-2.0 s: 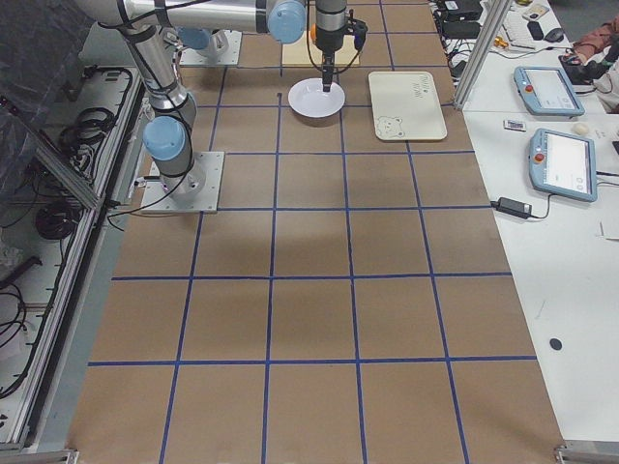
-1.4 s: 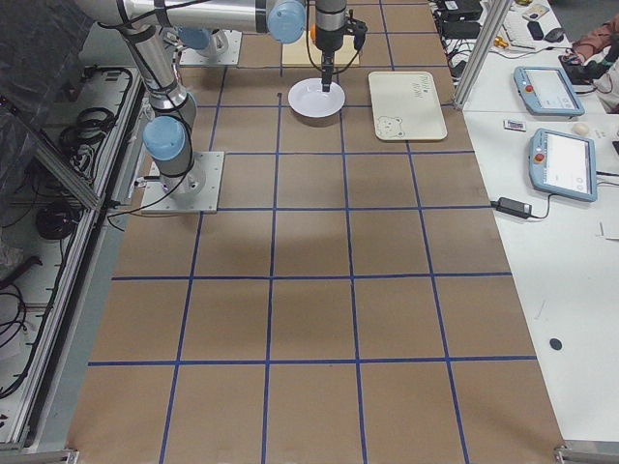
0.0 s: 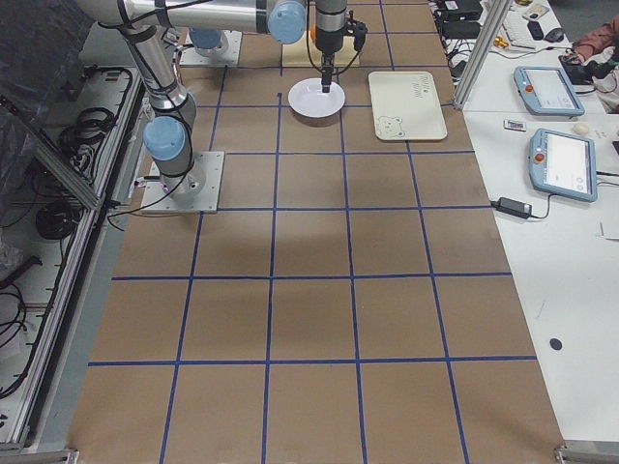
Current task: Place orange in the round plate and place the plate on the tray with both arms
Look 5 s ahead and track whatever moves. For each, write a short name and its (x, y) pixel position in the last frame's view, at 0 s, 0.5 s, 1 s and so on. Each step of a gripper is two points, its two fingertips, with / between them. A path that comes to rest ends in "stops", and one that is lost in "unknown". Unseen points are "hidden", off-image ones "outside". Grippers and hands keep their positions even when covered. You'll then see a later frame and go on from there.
orange: (318, 34) (319, 35) (320, 36) hidden hidden hidden hidden (319, 102) (315, 102) hidden hidden
robot's left gripper: outside/(327, 7) (322, 20)/(318, 32) (318, 31)/(315, 40) (323, 29)/(321, 37) (327, 43)/(326, 51) (325, 67)/(324, 74) (315, 88)/(315, 94) (320, 78)/(321, 86) (325, 33)/(326, 43) outside/(333, 5) outside
robot's right gripper: (328, 74)/(326, 93) (327, 74)/(326, 93) (327, 74)/(326, 92) (328, 74)/(326, 93) (329, 75)/(328, 94) (330, 75)/(329, 94) (331, 77)/(329, 96) (331, 79)/(329, 98) (336, 84)/(334, 105) (346, 87)/(344, 110) (345, 97)/(345, 121)

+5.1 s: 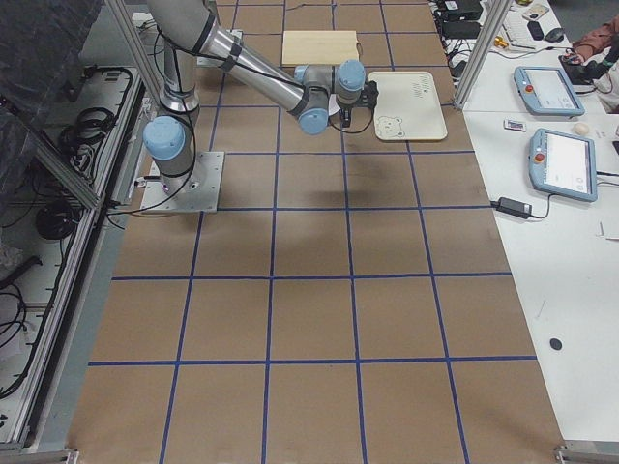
orange: hidden hidden (315, 102) (315, 102) (315, 102) (315, 102) hidden hidden hidden hidden (397, 72)
white round plate: (316, 98) (316, 98) (316, 98) (316, 98) (316, 98) (317, 97) (319, 95) (327, 87) (349, 82) (377, 79) (396, 80)
robot's right gripper: (345, 99)/(345, 122) (340, 102)/(343, 124) (333, 101)/(336, 122) (330, 102)/(333, 123) (330, 102)/(333, 122) (330, 107)/(332, 117) (333, 110)/(333, 112) (344, 101)/(345, 102) (364, 88)/(364, 90) (389, 89)/(389, 91) (407, 100)/(407, 102)

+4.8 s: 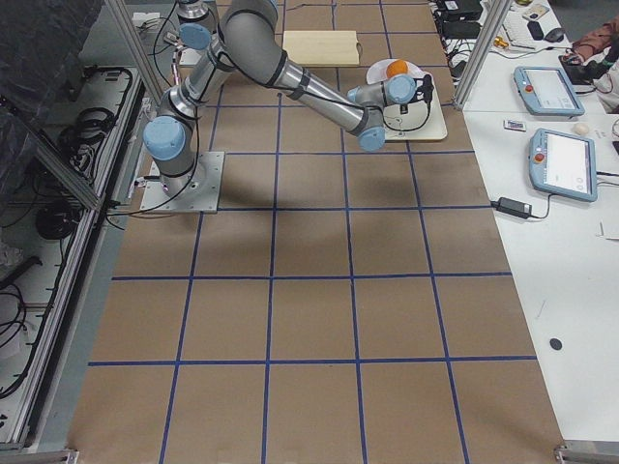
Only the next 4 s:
orange: (397, 70) (397, 77) (398, 85) (399, 89) hidden hidden (399, 91) stops
white round plate: (395, 77) (398, 86) (401, 94) (403, 99) stops
robot's right gripper: (403, 96)/(403, 97) (410, 105)/(410, 107) (408, 111)/(408, 112) (409, 111)/(409, 119) (410, 99)/(409, 122) (397, 99)/(394, 122) (381, 102)/(377, 123) (373, 101)/(369, 120) (371, 98)/(367, 117)

